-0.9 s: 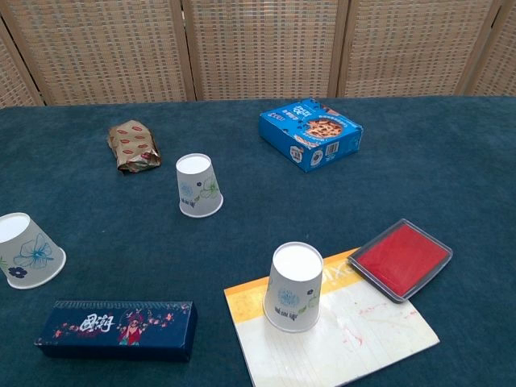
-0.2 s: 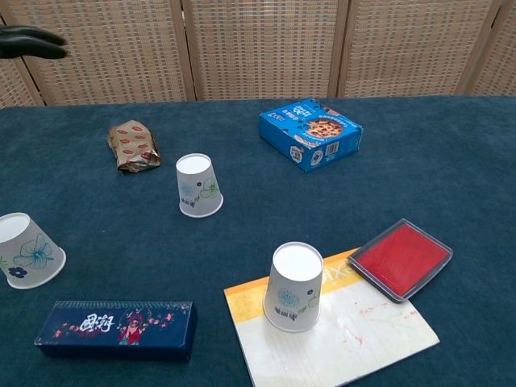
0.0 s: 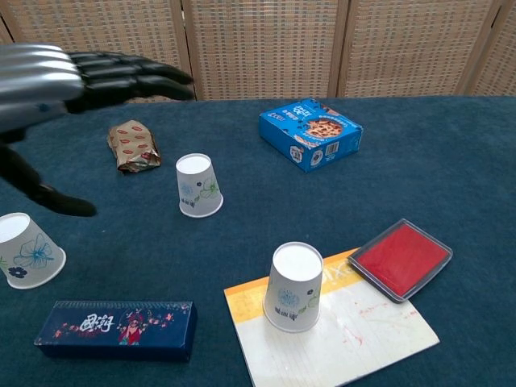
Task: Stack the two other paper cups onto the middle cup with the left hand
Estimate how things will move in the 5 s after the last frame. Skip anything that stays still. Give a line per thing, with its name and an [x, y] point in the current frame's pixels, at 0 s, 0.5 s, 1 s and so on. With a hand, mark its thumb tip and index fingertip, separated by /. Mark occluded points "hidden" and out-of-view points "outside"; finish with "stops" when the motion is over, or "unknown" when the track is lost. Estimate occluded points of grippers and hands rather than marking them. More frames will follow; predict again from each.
white paper cup with pale flowers: [293, 287] [293, 287] [295, 286] [297, 213] [219, 129] [198, 135] [195, 160] [195, 177] stops
left robot hand: [95, 210]/[193, 97] [246, 271]/[381, 201] [276, 290]/[346, 262] [279, 214]/[320, 182] [208, 128]/[231, 99] [188, 134]/[210, 106] [180, 137]/[230, 85] [133, 162]/[210, 87] [41, 222]/[116, 144] [0, 259]/[41, 203] [0, 253]/[20, 220]

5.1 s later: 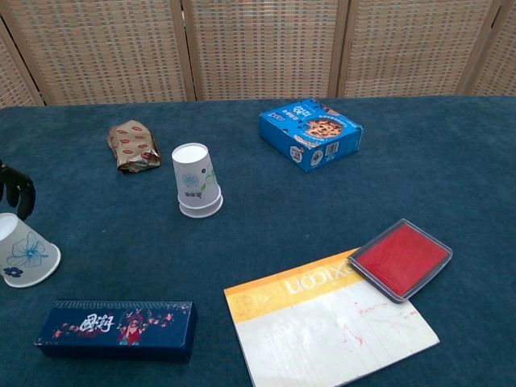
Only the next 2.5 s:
white paper cup with blue flowers: [19, 251] [60, 162] [144, 106] [177, 123] [186, 142] [197, 173]
left robot hand: [0, 252]/[19, 219] [25, 163]/[60, 126] [116, 101]/[142, 69] [156, 115]/[177, 87] [169, 136]/[189, 109] [170, 142]/[213, 78]

